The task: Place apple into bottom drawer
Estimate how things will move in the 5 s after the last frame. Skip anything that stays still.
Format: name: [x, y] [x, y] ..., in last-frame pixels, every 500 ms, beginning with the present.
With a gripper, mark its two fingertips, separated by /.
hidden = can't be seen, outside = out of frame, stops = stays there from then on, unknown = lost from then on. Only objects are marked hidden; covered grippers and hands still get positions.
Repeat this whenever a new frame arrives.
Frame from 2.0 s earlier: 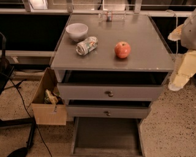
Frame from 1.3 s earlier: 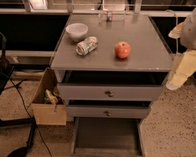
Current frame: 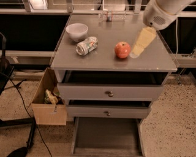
robot gripper: [133, 56]/[144, 19] [125, 50]/[135, 18] [121, 49]/[130, 20] [122, 53]/[131, 24] [121, 58]/[130, 30] [118, 60]/[126, 32] [115, 62]/[123, 33] [114, 59]/[122, 31] [117, 59]/[125, 32] [119, 59]/[127, 34] [120, 58]/[125, 39]

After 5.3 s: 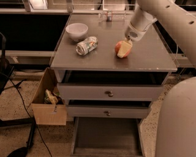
red apple: [123, 49] [125, 49] [132, 50] [138, 54] [142, 62] [141, 75] [140, 89] [138, 98] [138, 100] [137, 102] [135, 104]
robot gripper: [120, 56]/[124, 42] [122, 57]/[127, 42] [129, 59]/[133, 42] [136, 64]/[140, 45] [139, 72]/[144, 53] [139, 87]/[143, 65] [137, 101]/[141, 78] [136, 110]/[140, 88] [135, 112]/[139, 90] [134, 113]/[138, 92] [133, 115]/[136, 94]

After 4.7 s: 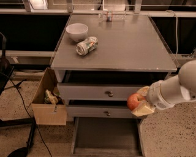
red apple: [137, 103] [135, 105] [133, 108] [133, 111] [133, 112] [135, 120] [135, 125] [133, 130] [132, 131] [130, 132] [129, 132]
robot gripper: [134, 114]/[138, 92] [132, 115]/[135, 95] [130, 117]/[134, 99] [131, 120]/[134, 103] [131, 121]/[134, 105] [132, 128]/[136, 112] [133, 133]/[136, 118] [131, 138]/[133, 123] [130, 139]/[132, 124] [129, 139]/[131, 125] [127, 140]/[129, 125]

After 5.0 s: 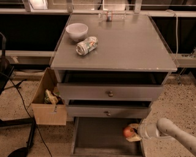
red apple: [129, 132] [128, 133] [126, 134] [124, 134] [122, 134] [121, 134] stops
robot gripper: [127, 140]/[129, 125] [126, 140]/[128, 126] [125, 141]/[126, 127] [123, 141]/[124, 127] [121, 140]/[122, 127] [120, 141]/[121, 127] stops

